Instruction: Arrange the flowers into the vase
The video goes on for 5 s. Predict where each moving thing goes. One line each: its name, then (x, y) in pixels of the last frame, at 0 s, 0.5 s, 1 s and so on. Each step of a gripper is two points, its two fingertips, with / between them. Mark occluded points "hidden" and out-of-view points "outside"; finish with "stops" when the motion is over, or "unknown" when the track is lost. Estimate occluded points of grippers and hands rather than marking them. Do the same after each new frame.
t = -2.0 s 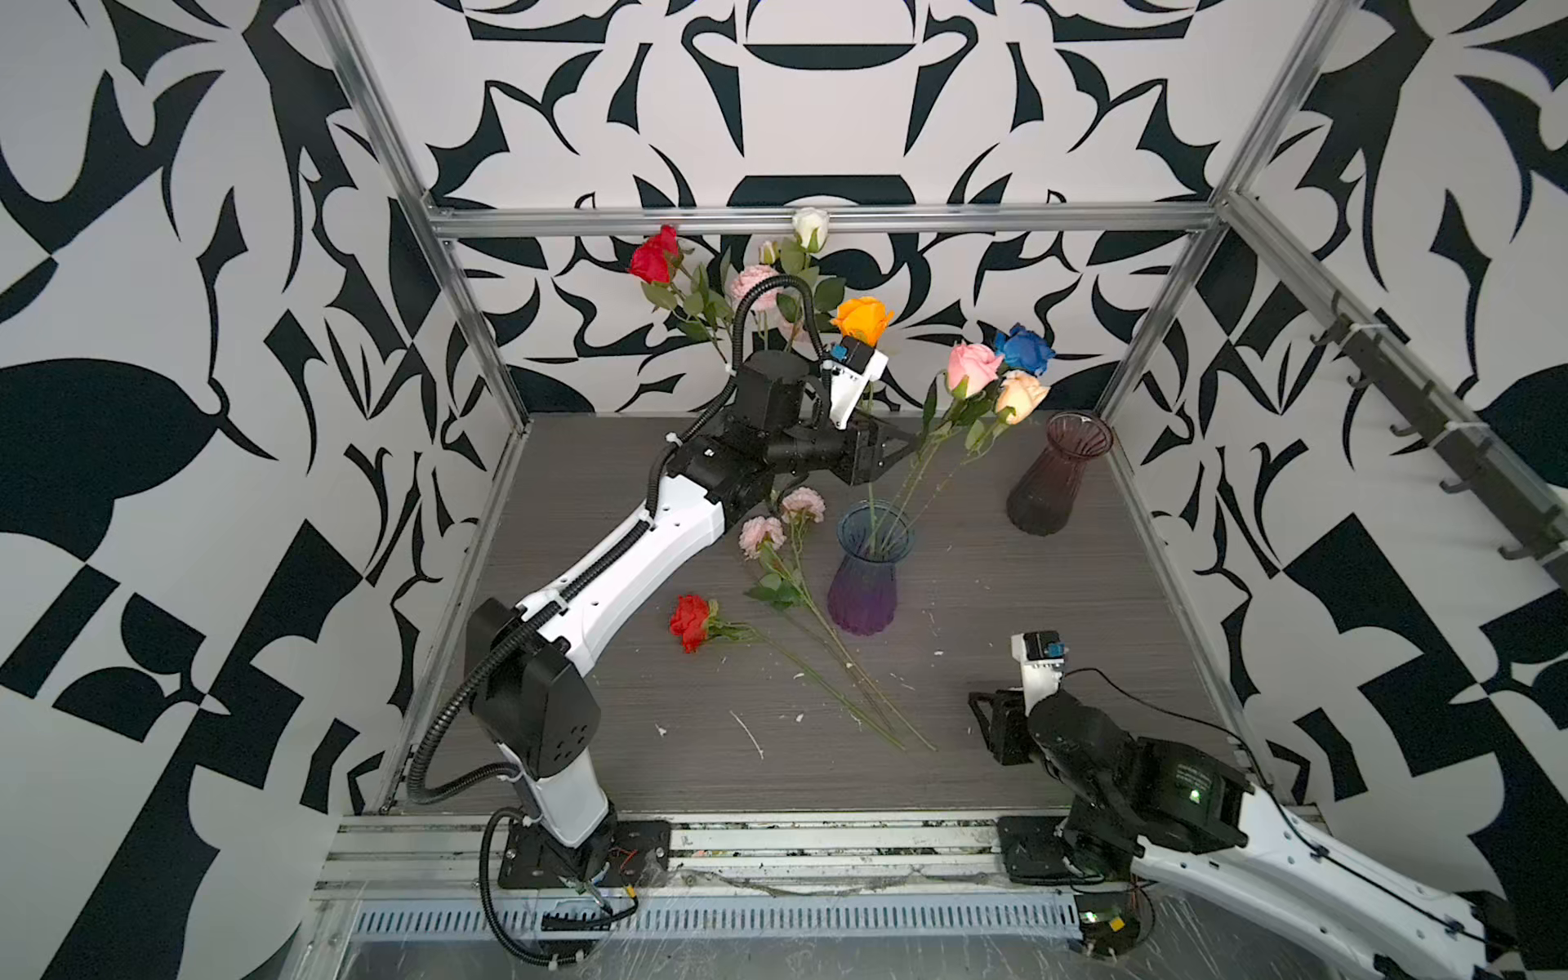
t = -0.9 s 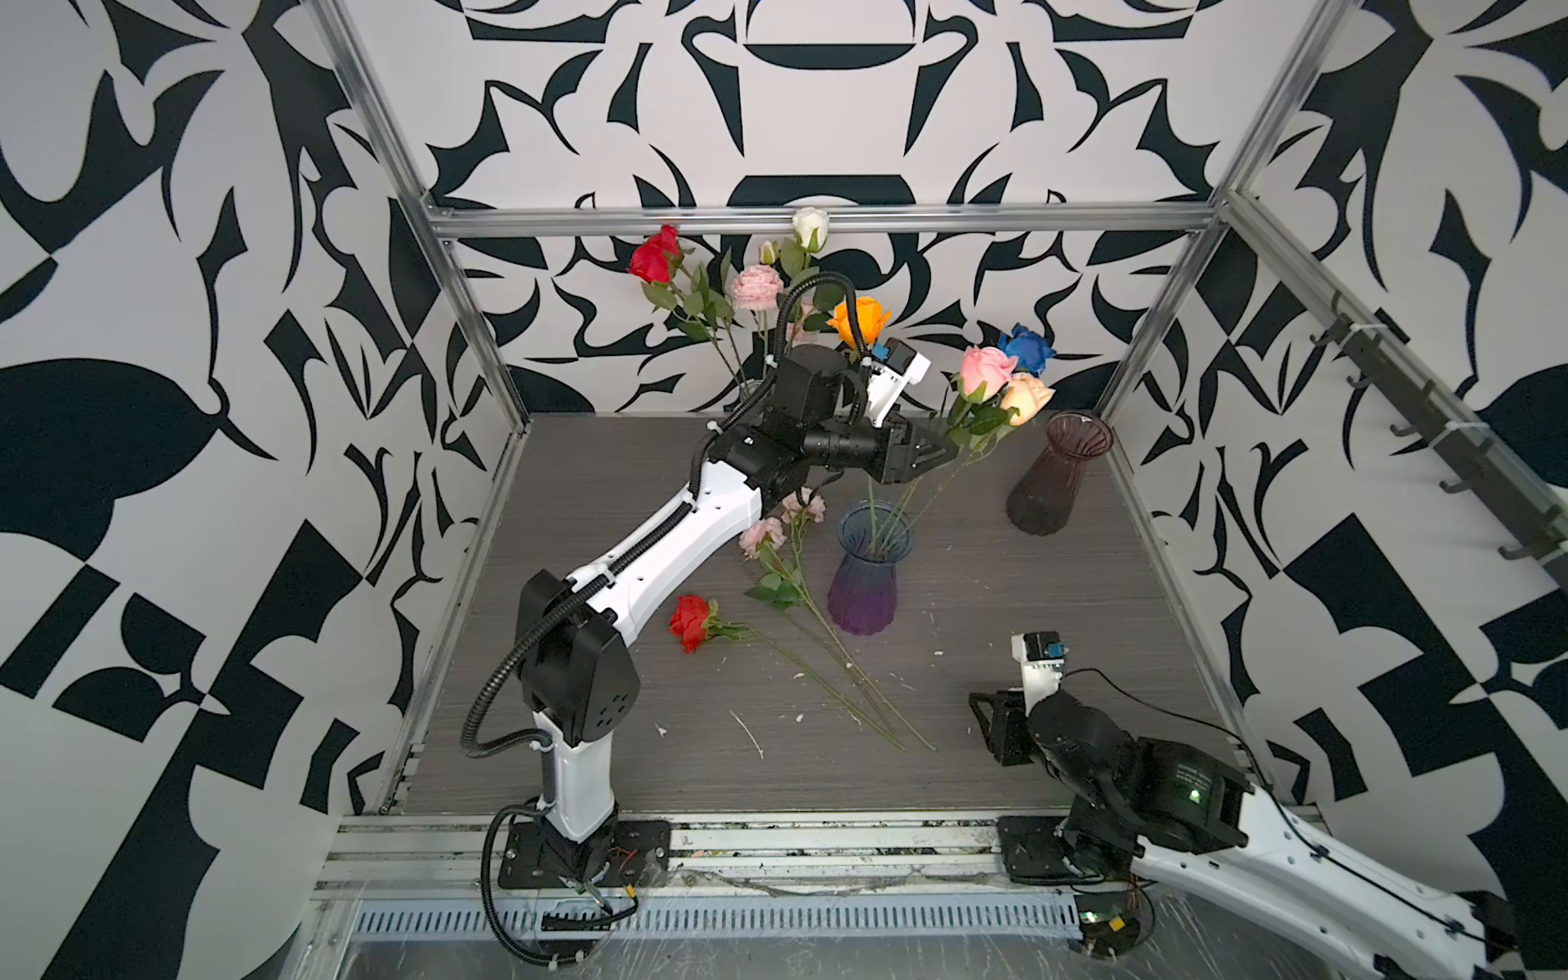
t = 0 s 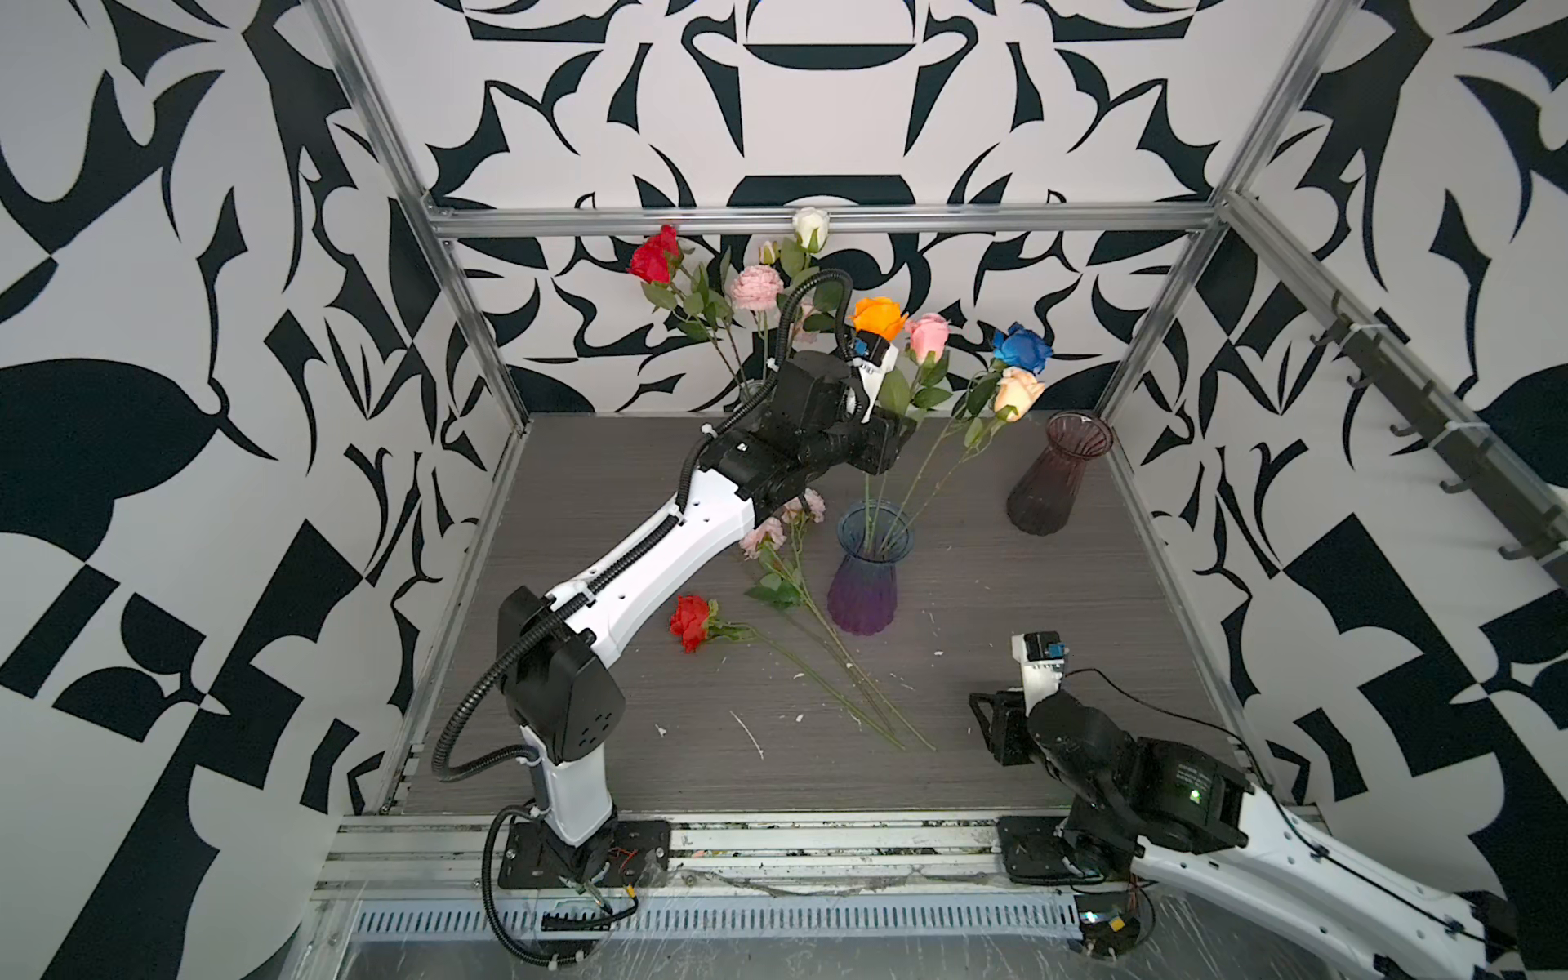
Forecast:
blue-purple glass vase: (867, 571) (867, 571) (867, 571) (867, 571) (867, 568) (865, 563) (870, 561) (885, 551) (899, 519) (909, 488) (931, 458)
single pink rose: (904, 424) (912, 428) (914, 429) (914, 429) (914, 429) (914, 426) (921, 426) (946, 419) (965, 392) (973, 363) (997, 336)
orange rose: (872, 409) (870, 409) (870, 409) (870, 409) (870, 409) (867, 407) (872, 404) (899, 394) (921, 370) (926, 341) (953, 316)
blue rose: (963, 424) (963, 424) (963, 424) (963, 424) (963, 424) (958, 419) (968, 421) (990, 414) (1004, 390) (1009, 360) (1034, 331)
peach rose: (963, 453) (963, 453) (963, 453) (963, 453) (963, 453) (958, 448) (968, 451) (990, 443) (1004, 416) (1009, 385) (1031, 355)
robot's left gripper: (884, 412)/(912, 424) (867, 424)/(898, 441) (759, 509)/(801, 536) (648, 607)/(696, 633) (644, 634)/(691, 657) (638, 637)/(684, 664) stops
robot's right gripper: (971, 700)/(995, 699) (967, 701)/(997, 700) (908, 673)/(949, 658) (866, 606)/(927, 580) (839, 581)/(898, 553) (841, 571)/(900, 552) (853, 555)/(903, 545) (870, 541)/(915, 536) (885, 511)/(929, 506) (897, 479)/(938, 475) (920, 448)/(958, 446)

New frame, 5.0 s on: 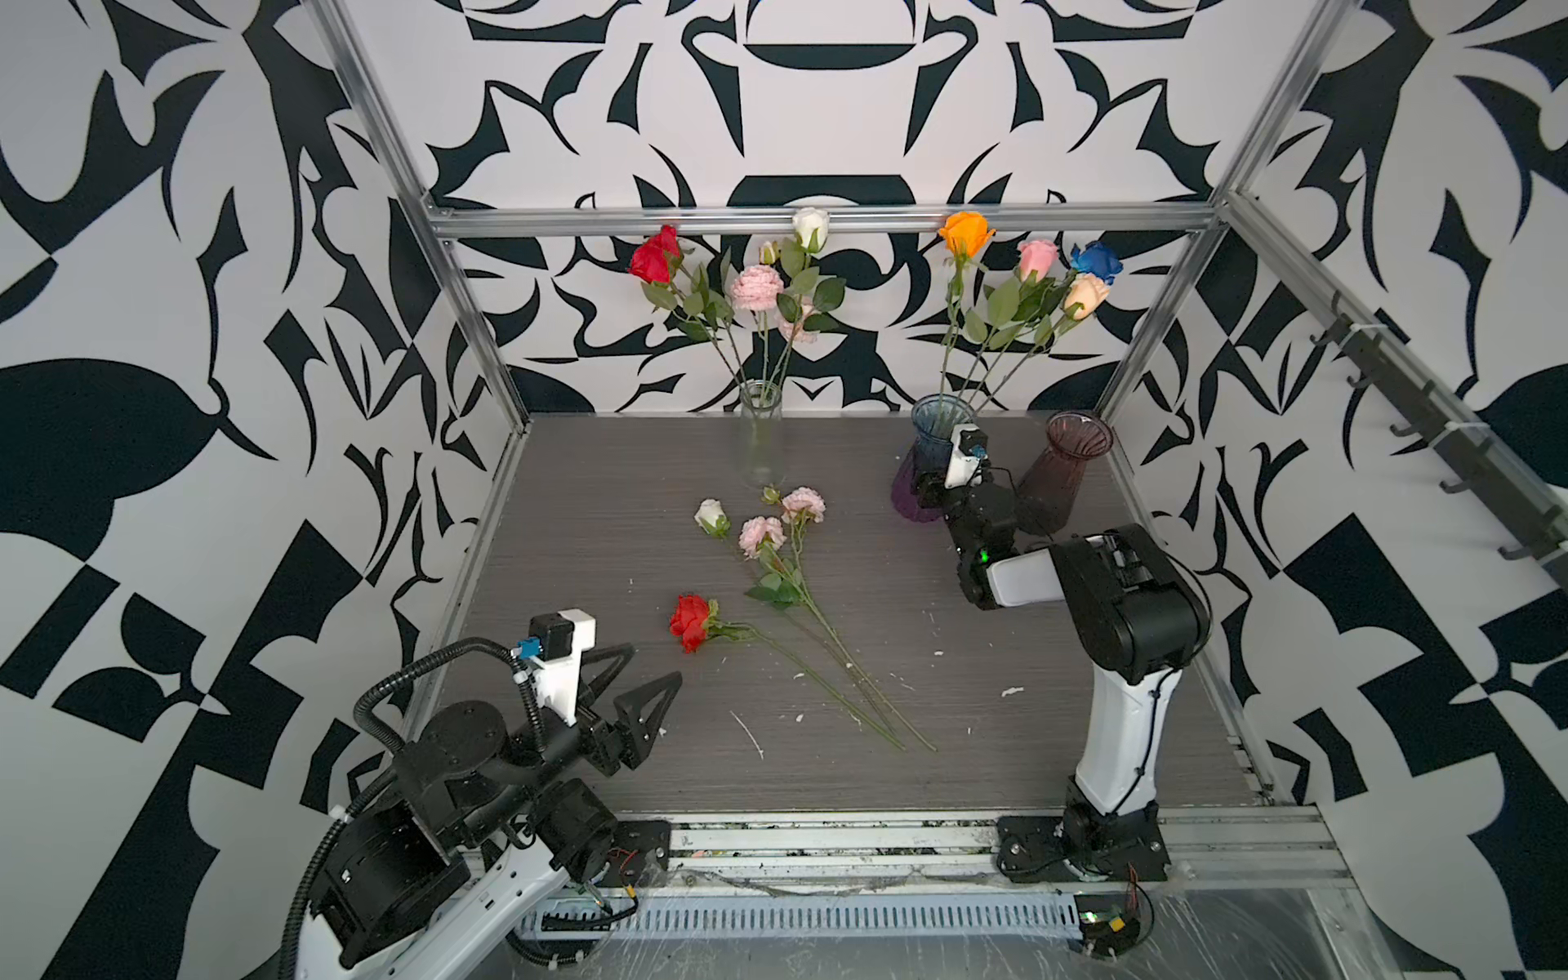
dark red glass vase: (1056, 475) (1056, 475) (1056, 475) (1056, 475) (1056, 475) (1053, 477) (1035, 501) (956, 554) (877, 583) (809, 599) (795, 608)
red rose: (755, 649) (755, 649) (755, 649) (755, 649) (755, 649) (755, 649) (755, 649) (755, 649) (755, 649) (730, 660) (718, 664)
white rose: (787, 600) (787, 600) (787, 600) (787, 600) (787, 600) (787, 600) (787, 600) (787, 600) (787, 600) (751, 616) (737, 622)
pale pink two-bloom flower: (808, 588) (808, 588) (808, 588) (808, 588) (808, 588) (808, 588) (808, 588) (808, 588) (808, 588) (768, 602) (752, 608)
robot's right gripper: (920, 448)/(958, 446) (919, 436)/(958, 432) (912, 474)/(961, 470) (946, 417)/(1002, 419) (1074, 404)/(1116, 423) (1091, 450)/(1106, 468) (1090, 467)/(1093, 471) (981, 532)/(985, 534) (903, 559)/(907, 559) (835, 576)/(839, 576) (828, 580)/(832, 580)

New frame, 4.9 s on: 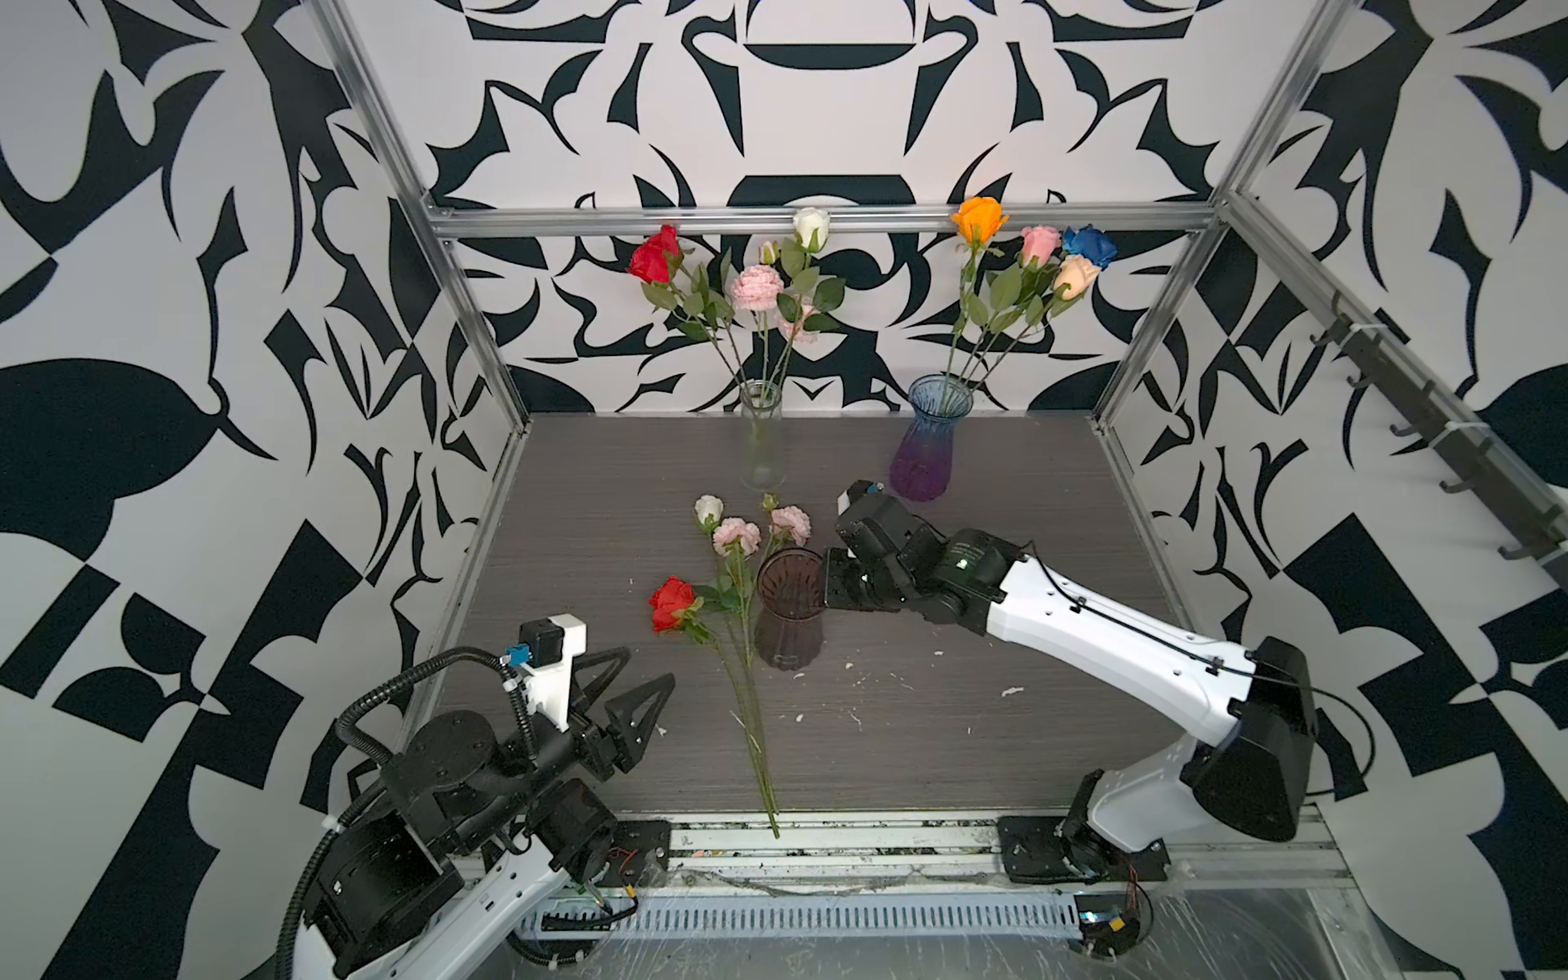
dark red glass vase: (789, 608) (831, 609) (849, 609) stops
red rose: (718, 664) (718, 664) (718, 664) (718, 664) (718, 664) (718, 664) (718, 663) (710, 659) (669, 626) (691, 403) (800, 347)
robot's left gripper: (631, 651)/(674, 677) (632, 651)/(673, 677) (637, 651)/(675, 673) (700, 681)/(722, 681) (703, 689)/(727, 684) (726, 646)/(743, 644) (713, 655)/(730, 651) (716, 661)/(727, 658) (677, 618)/(677, 618) (684, 432)/(684, 432) (848, 362)/(848, 363)
robot's right gripper: (821, 579)/(826, 579) (869, 585)/(873, 586) (879, 563)/(905, 569) (978, 601)/(1003, 609) (986, 709)/(1008, 716) (981, 719)/(999, 725) stops

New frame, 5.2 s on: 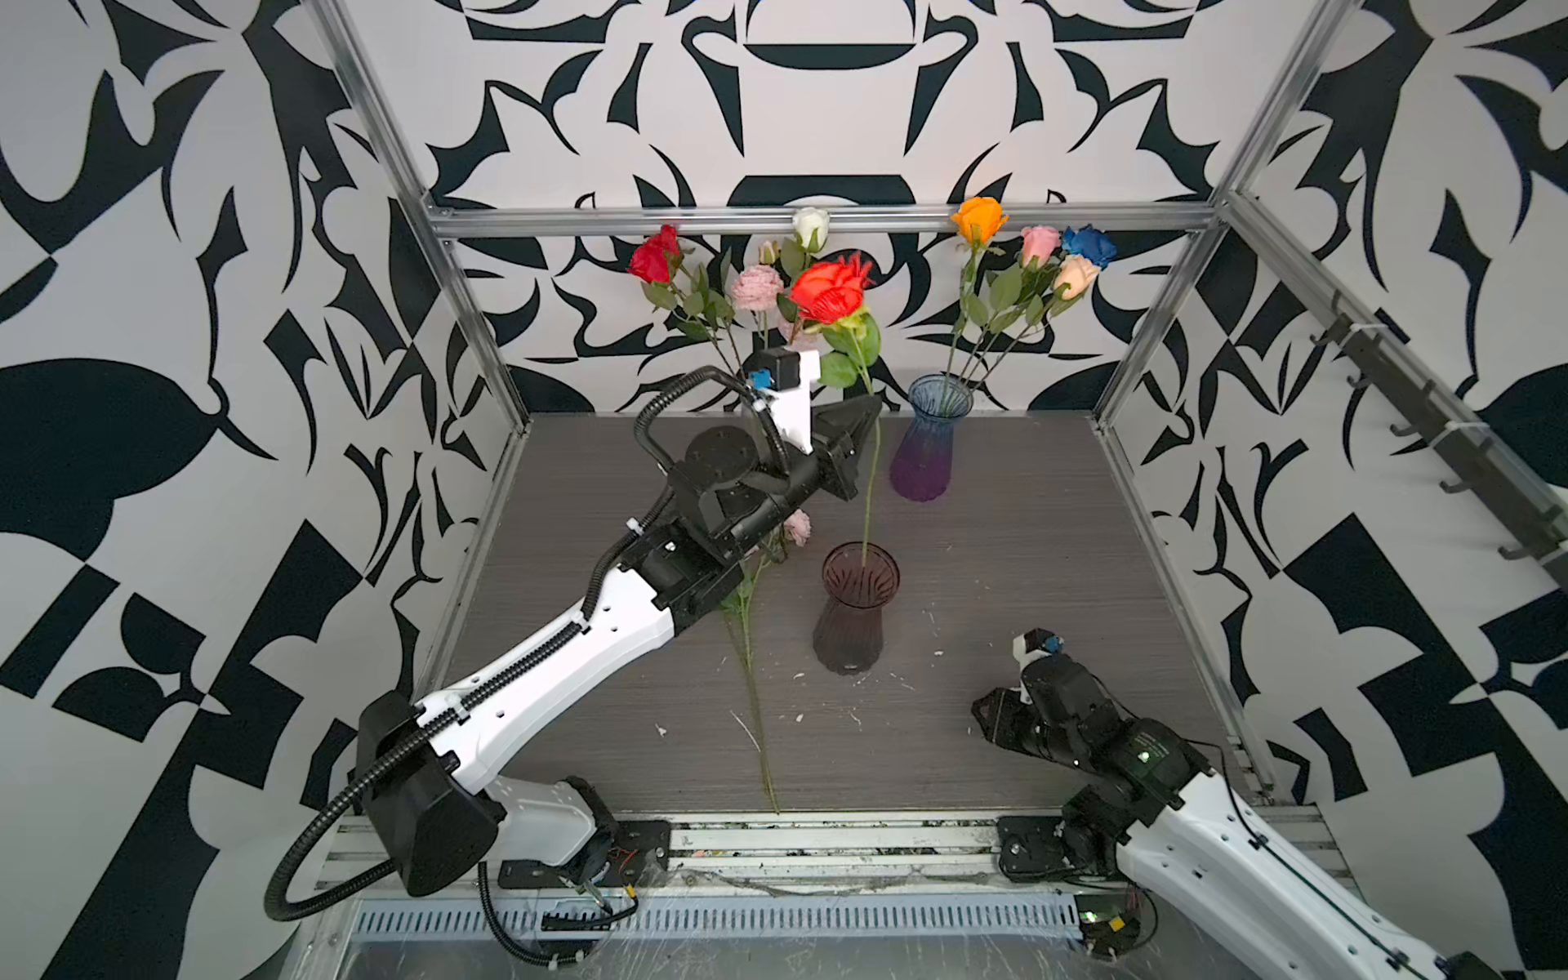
red rose: (850, 358) (855, 497) stops
white rose: (737, 622) (737, 622) (737, 622) (737, 622) (739, 621) (736, 618) (720, 617) (702, 622) (683, 627) stops
robot's left gripper: (872, 397)/(873, 397) (843, 499)/(878, 518) (744, 596)/(778, 612) (711, 647)/(737, 648) (711, 638)/(734, 634) (736, 617)/(738, 617) (694, 634)/(694, 634) (684, 569)/(684, 569) (669, 575)/(693, 568) (657, 584)/(675, 577) (662, 582)/(673, 577)

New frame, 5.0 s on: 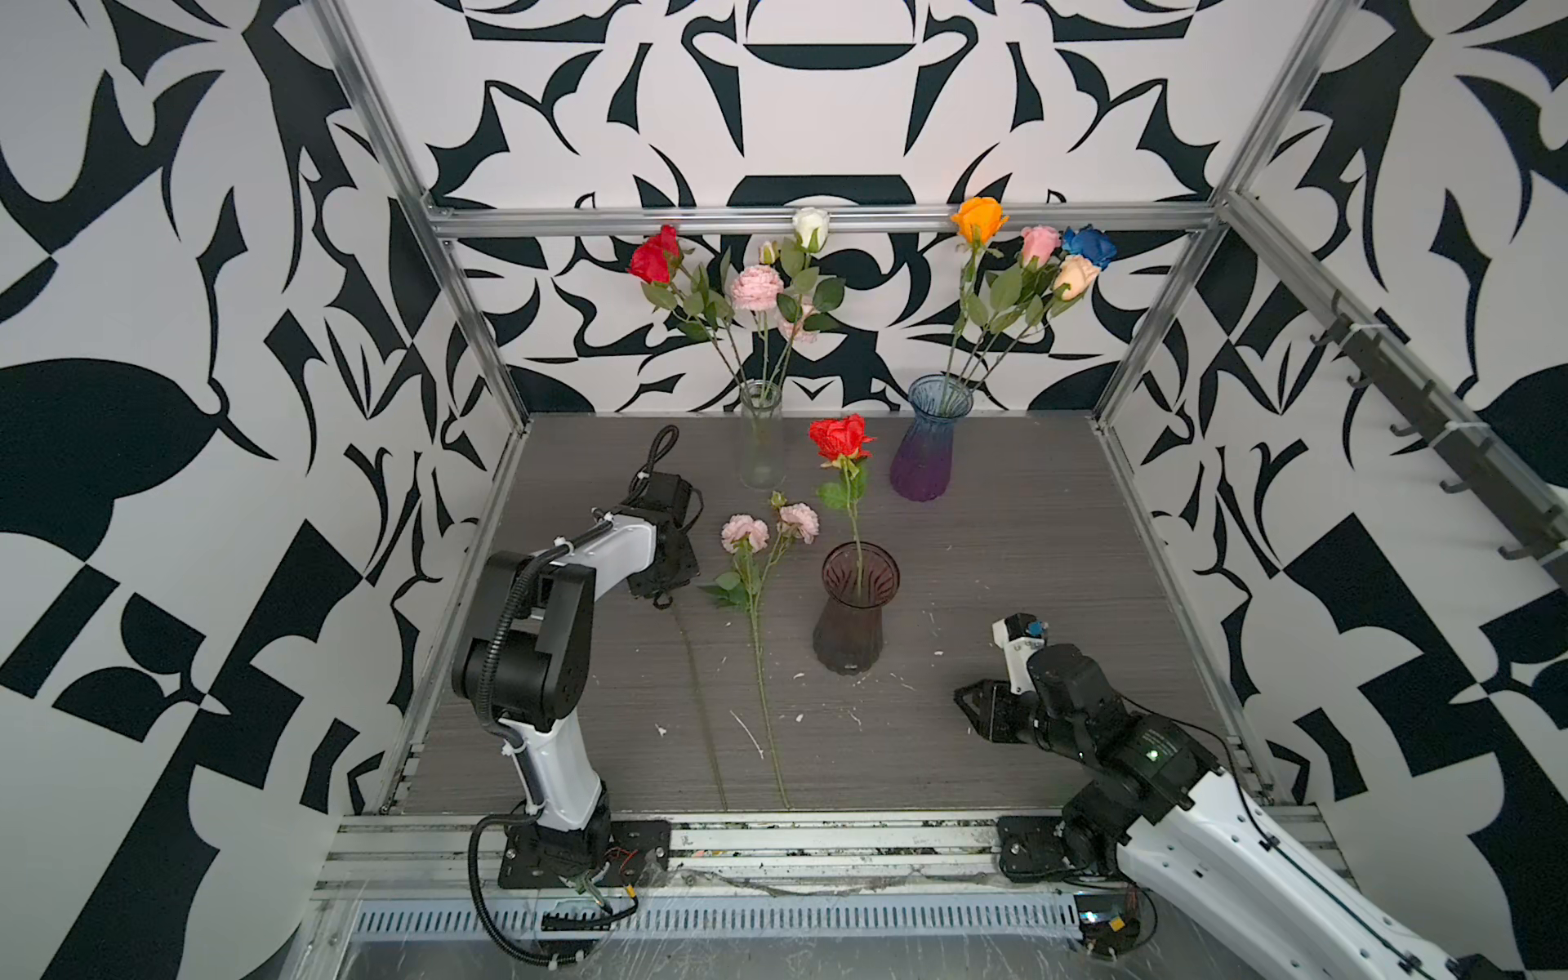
white rose: (683, 627) (683, 625) (671, 519) (733, 358) (787, 348) (868, 411) (898, 453) (888, 458) stops
robot's left gripper: (662, 582)/(673, 577) (666, 583)/(667, 582) (662, 485)/(663, 485) (732, 333)/(732, 332) (792, 338)/(792, 338) (867, 398)/(868, 398) (900, 457)/(911, 467) (890, 457)/(905, 470) (818, 505)/(839, 516) (753, 570)/(774, 573) (743, 631)/(760, 631)

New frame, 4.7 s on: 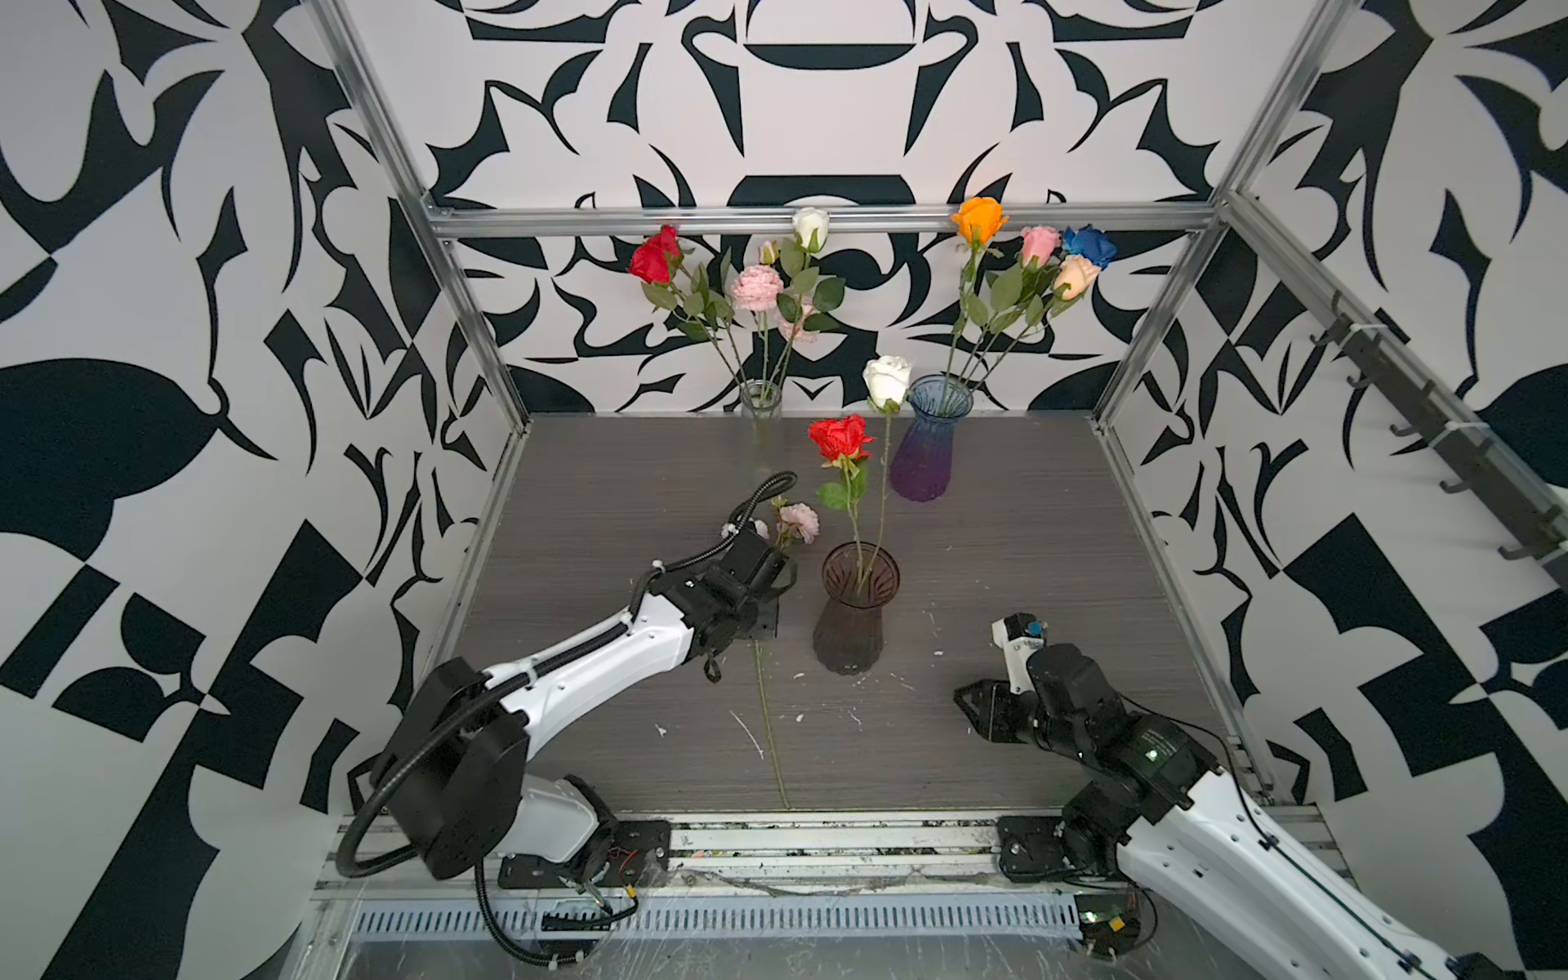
pale pink two-bloom flower: (757, 605) (760, 605) (752, 603) (745, 600) (726, 605) stops
robot's left gripper: (744, 606)/(764, 607) (746, 635)/(763, 634) (747, 645)/(762, 643) (741, 632)/(746, 631) (703, 583)/(707, 581) (692, 583)/(721, 570) (687, 648)/(744, 625) (702, 653)/(734, 642) (706, 650)/(723, 644) stops

